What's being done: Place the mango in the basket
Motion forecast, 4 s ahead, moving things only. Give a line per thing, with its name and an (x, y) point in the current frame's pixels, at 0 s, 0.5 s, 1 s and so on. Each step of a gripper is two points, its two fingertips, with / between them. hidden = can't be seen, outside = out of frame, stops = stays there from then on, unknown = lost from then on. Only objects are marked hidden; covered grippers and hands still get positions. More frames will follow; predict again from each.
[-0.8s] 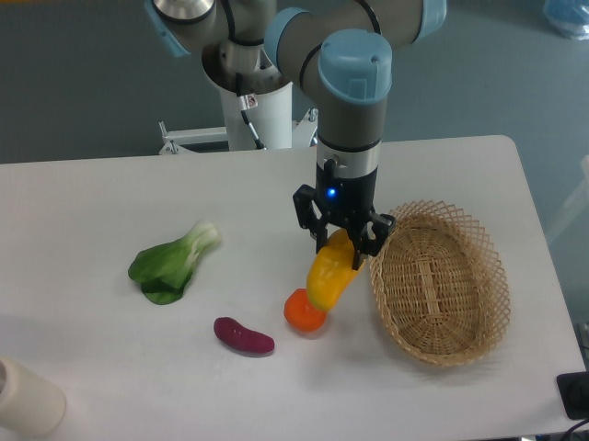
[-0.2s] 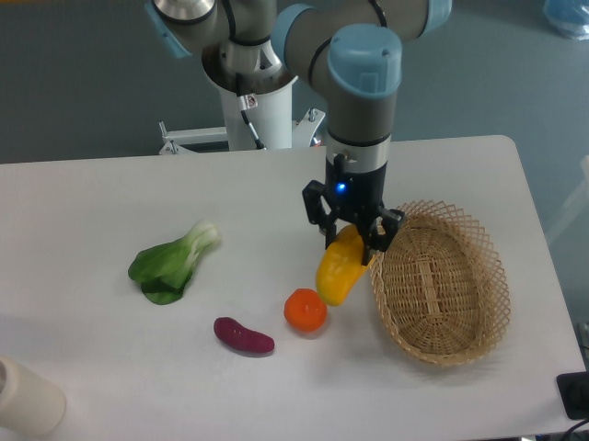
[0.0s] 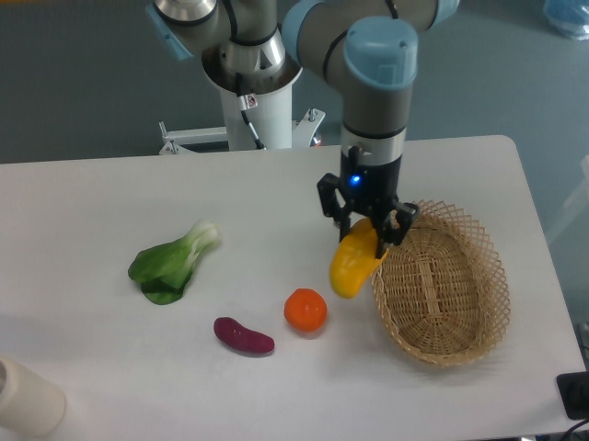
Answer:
yellow mango: (357, 258) (376, 255) (395, 253) (407, 252) stops
gripper: (377, 253)/(347, 240) (418, 234)/(389, 219) (438, 248)/(410, 235) (423, 249)/(397, 236) (428, 254)/(402, 240) (427, 254)/(398, 239) (427, 254)/(397, 239) (437, 257)/(394, 235) (440, 257)/(396, 235)

